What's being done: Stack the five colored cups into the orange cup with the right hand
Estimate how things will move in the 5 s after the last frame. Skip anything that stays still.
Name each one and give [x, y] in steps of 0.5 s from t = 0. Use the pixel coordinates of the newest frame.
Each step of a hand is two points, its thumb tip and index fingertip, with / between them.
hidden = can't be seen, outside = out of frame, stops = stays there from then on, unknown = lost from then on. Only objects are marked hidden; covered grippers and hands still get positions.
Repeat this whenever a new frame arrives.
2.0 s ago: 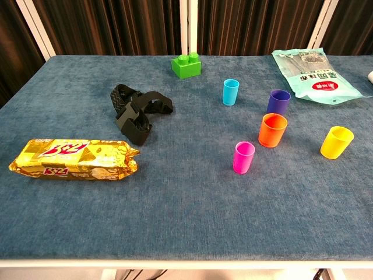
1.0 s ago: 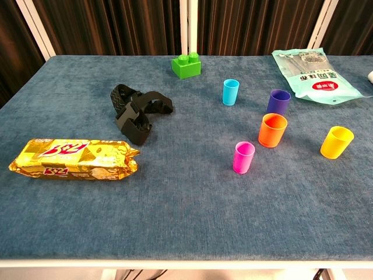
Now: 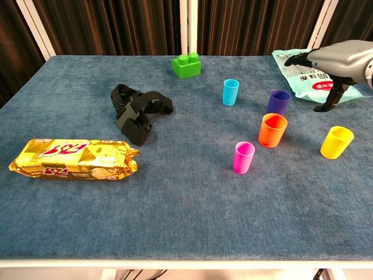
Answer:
purple cup: [278, 104] [278, 104] [278, 104] [278, 104] [277, 101] [270, 88] [282, 94] [282, 107] [272, 129] stops
five-fingered robot hand: [315, 110]/[286, 64] [297, 112]/[273, 77] [288, 113]/[268, 87] [284, 112]/[268, 92] [282, 107]/[270, 91] [274, 95]/[263, 79] [288, 101]/[272, 84] [288, 114]/[272, 96] [284, 121]/[254, 90] [335, 104]/[297, 64] [371, 129]/[335, 98]

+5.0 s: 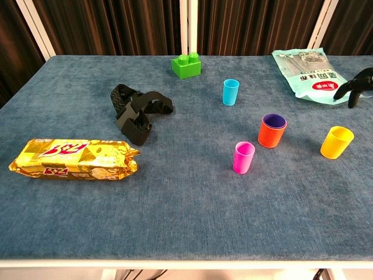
yellow cup: [337, 142] [337, 142] [337, 142] [337, 143] [331, 107] [296, 104] [282, 113] [272, 128] stops
five-fingered robot hand: [371, 129]/[335, 98] [359, 144]/[329, 114] [348, 152]/[325, 127] [346, 149]/[330, 131] [340, 113]/[325, 94] [305, 110]/[290, 92] [290, 118]/[274, 101] [283, 100]/[253, 47] [259, 82]/[235, 39] [244, 98]/[224, 62] [237, 101]/[223, 79]

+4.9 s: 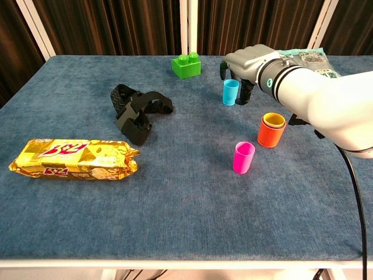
light blue cup: [230, 92] [231, 93] [236, 82] [253, 66] [285, 83] [284, 101] [283, 111] [274, 123] [272, 127] hidden hidden
five-fingered robot hand: [237, 101]/[223, 78] [237, 99]/[226, 81] [241, 88]/[232, 71] [260, 72]/[247, 52] [294, 87]/[278, 72] [293, 105]/[276, 91] [292, 116]/[275, 102] [278, 109]/[243, 75] [265, 139]/[222, 101] [256, 164]/[221, 136] [252, 169]/[228, 150]

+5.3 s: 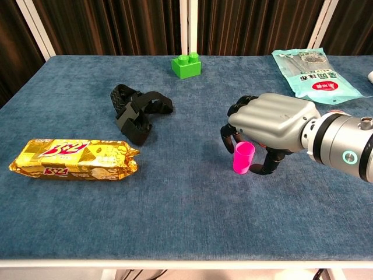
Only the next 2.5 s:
pink cup: [244, 157] [244, 157] [260, 120] [275, 98] [277, 114] [272, 125]
five-fingered robot hand: [251, 168]/[232, 152] [249, 165]/[234, 151] [264, 128]/[251, 113] [279, 106]/[267, 91] [284, 116]/[267, 98] [284, 119]/[260, 96]

